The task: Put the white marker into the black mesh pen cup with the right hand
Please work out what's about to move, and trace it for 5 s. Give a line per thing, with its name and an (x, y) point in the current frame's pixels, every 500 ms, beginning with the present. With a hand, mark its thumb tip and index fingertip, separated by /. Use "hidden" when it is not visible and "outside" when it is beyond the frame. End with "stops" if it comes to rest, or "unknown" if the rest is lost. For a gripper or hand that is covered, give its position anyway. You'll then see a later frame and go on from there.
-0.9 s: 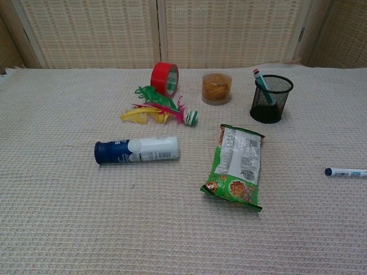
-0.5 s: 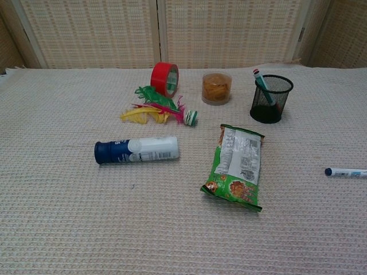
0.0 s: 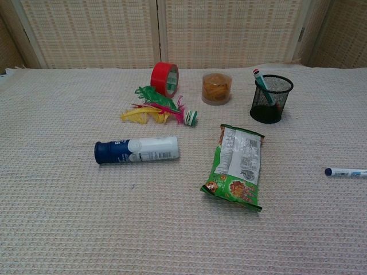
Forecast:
white marker with blue cap: (355, 173) (355, 173) (355, 173) (355, 173) (355, 173) (354, 172) (354, 169) (351, 156) (300, 105) (267, 59) (270, 52)
right robot hand: outside outside (356, 184)/(330, 154) (346, 181)/(326, 157) (343, 182)/(328, 162) (340, 177)/(332, 164) (337, 174)/(333, 164) (333, 160)/(330, 149) (294, 100)/(292, 87) (263, 47)/(259, 34) (265, 39)/(261, 28)

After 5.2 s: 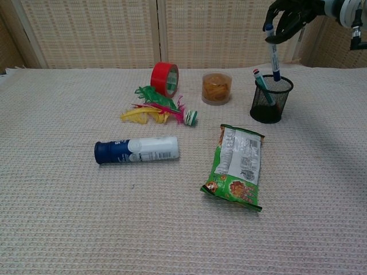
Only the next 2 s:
white marker with blue cap: (274, 53) (286, 77) (284, 88) (275, 86) (275, 86)
right robot hand: (268, 40)/(265, 29) (287, 64)/(285, 54) (286, 76)/(283, 70) (282, 62)/(276, 54) (350, 25)/(355, 4)

